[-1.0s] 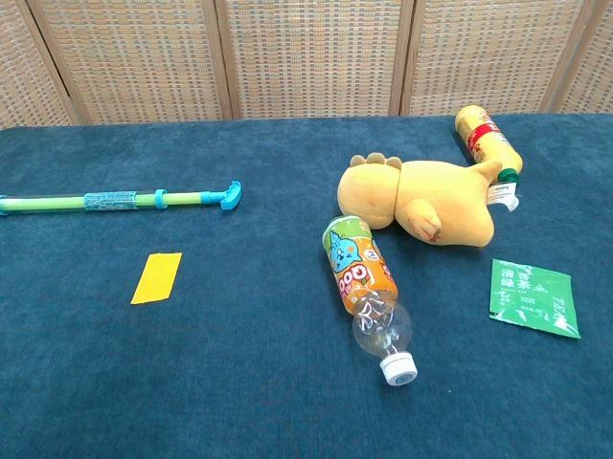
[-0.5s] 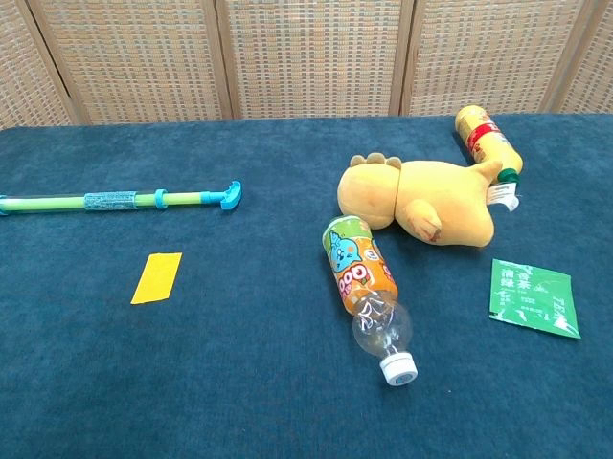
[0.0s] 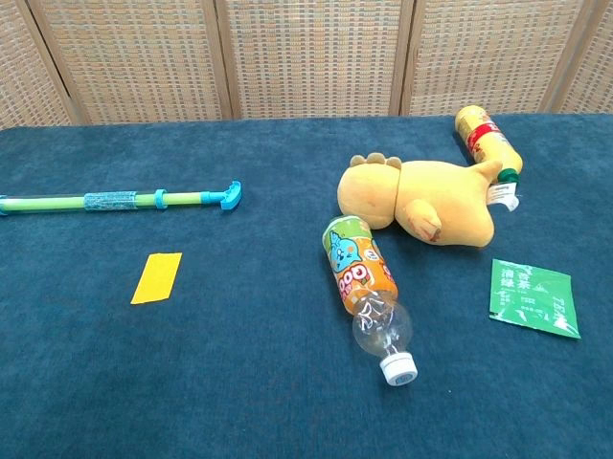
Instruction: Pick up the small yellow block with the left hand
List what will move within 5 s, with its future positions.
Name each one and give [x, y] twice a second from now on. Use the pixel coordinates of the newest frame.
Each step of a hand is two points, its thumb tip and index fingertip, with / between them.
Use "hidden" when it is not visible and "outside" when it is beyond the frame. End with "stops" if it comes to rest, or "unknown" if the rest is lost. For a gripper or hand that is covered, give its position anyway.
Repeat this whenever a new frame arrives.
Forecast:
left robot hand: outside [0, 285]/[11, 181] [97, 301]/[134, 206] [135, 307]/[170, 217] [152, 294]/[188, 218] [144, 251]/[183, 209] [148, 276]/[176, 226] [152, 289]/[160, 276] [150, 297]/[155, 278] [151, 296]/[147, 288] [150, 294]/[144, 290]

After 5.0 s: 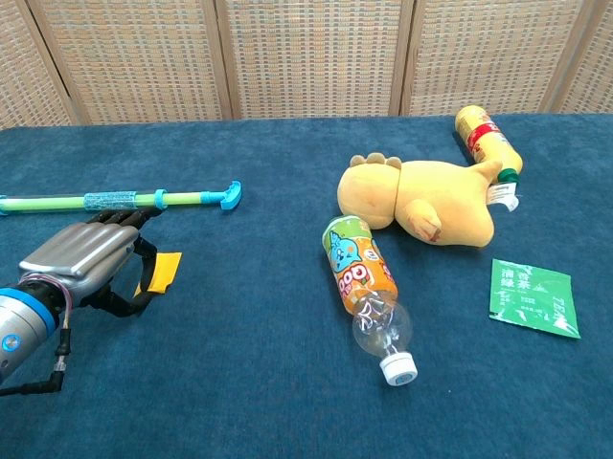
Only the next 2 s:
yellow tape strip: [158, 273] [158, 271] [155, 261] [154, 247] [146, 186]
left robot hand: [150, 294]/[144, 290] [147, 289]/[143, 284] [146, 258]/[141, 252] [147, 237]/[142, 231] [136, 176]/[131, 170]

